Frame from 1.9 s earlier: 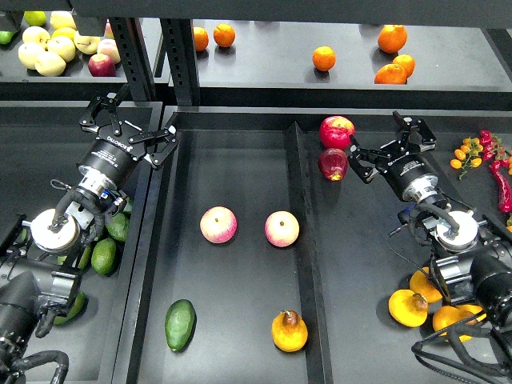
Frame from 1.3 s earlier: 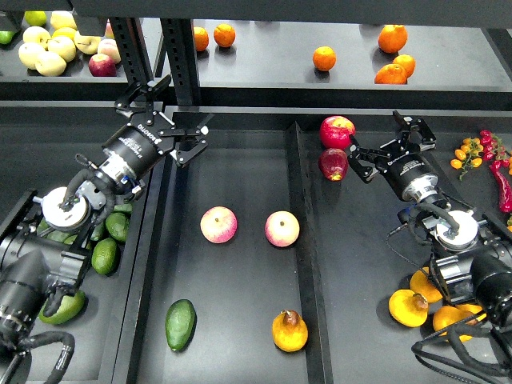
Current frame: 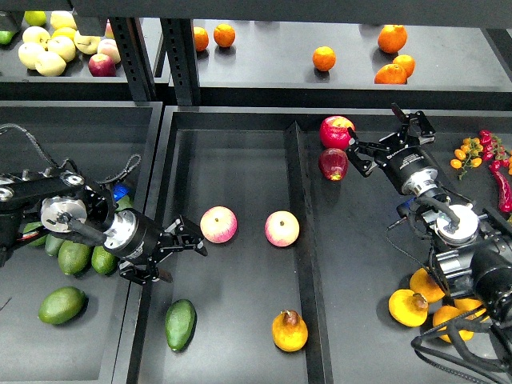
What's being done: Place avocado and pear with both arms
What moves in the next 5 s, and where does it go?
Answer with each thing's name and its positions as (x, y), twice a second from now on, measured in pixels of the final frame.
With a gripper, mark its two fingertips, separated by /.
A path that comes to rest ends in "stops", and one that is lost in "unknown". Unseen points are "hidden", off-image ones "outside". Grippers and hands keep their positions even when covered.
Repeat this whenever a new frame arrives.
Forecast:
dark green avocado: (180, 325) (180, 325) (180, 325) (182, 326) (173, 292) (163, 256) (127, 241) (115, 255) (114, 241) stops
robot's left gripper: (198, 255)/(165, 278) (190, 302)/(153, 312) (196, 309)/(160, 318) (194, 315)/(162, 323) (189, 318)/(170, 321) (196, 262)/(177, 266) (126, 246)/(105, 254) (124, 259)/(93, 273) (131, 233)/(94, 254) (114, 189)/(85, 219) (147, 151)/(133, 189)
robot's right gripper: (399, 116)/(359, 135) (399, 121)/(359, 140) (399, 127)/(359, 146) (399, 128)/(359, 147) (399, 132)/(359, 150) (398, 134)/(359, 152) (398, 139)/(359, 158) (398, 140)/(359, 158) (398, 139)/(359, 158) (394, 140)/(356, 160) (387, 141)/(350, 162)

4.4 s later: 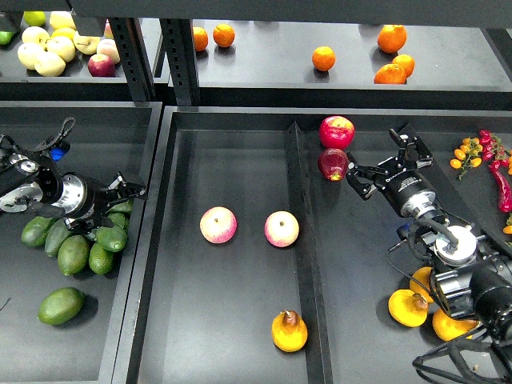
robot's left gripper: (121, 190)/(91, 219) (137, 151)/(121, 188) (194, 143)/(204, 185) (158, 127)/(184, 164) (149, 142)/(180, 174) (149, 151)/(180, 184) (151, 155)/(182, 188) (152, 154)/(182, 187) (156, 154)/(186, 187) (157, 155)/(186, 189) (160, 156)/(189, 191)
robot's right gripper: (394, 140)/(356, 160) (387, 142)/(350, 163) (373, 146)/(338, 170) (359, 146)/(329, 175) (342, 143)/(329, 185) (296, 213)/(308, 256) (299, 252)/(319, 290) (299, 285)/(321, 323) (295, 297)/(314, 332) (297, 281)/(313, 316) (291, 282)/(304, 317)

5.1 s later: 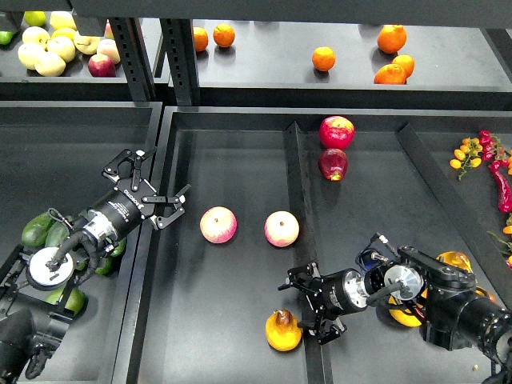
yellow pear: (283, 330) (282, 330) (281, 329) (280, 328) (282, 326) (282, 320) (276, 314) (277, 276) (323, 237) (362, 251) (369, 289)
robot's left gripper: (160, 157)/(189, 191) (162, 161)/(190, 196) (163, 166)/(191, 201) (164, 164)/(192, 199) (166, 166)/(194, 201) (167, 166)/(195, 201) (166, 167)/(194, 203) (167, 165)/(195, 201) (167, 165)/(195, 201) (166, 158)/(195, 193) (156, 144)/(191, 176)
robot's right gripper: (290, 281)/(303, 317) (290, 275)/(302, 312) (298, 285)/(312, 324) (279, 294)/(292, 329) (285, 302)/(296, 330) (302, 306)/(305, 317) (297, 303)/(298, 310) (288, 269)/(289, 273) (349, 224)/(350, 227) (395, 252)/(395, 256) (382, 281)/(383, 287)

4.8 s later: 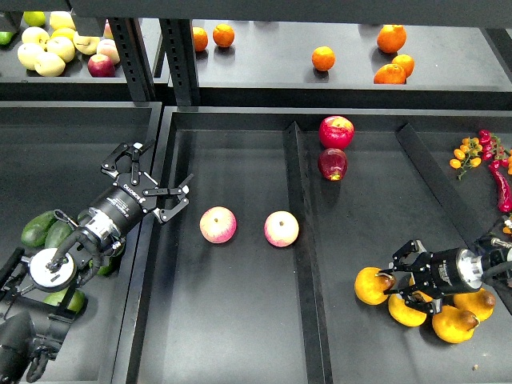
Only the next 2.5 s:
yellow pear: (374, 286) (359, 296) (360, 290) stops
robot's left gripper: (160, 147)/(193, 180) (154, 143)/(189, 175) (150, 141)/(186, 172) (137, 134)/(176, 162) (130, 126)/(171, 152) (130, 121)/(171, 147)
robot's right gripper: (393, 275)/(393, 279) (378, 276)/(382, 298) (374, 253)/(377, 295) (381, 180)/(364, 219) (402, 140)/(365, 162) (402, 157)/(364, 174)

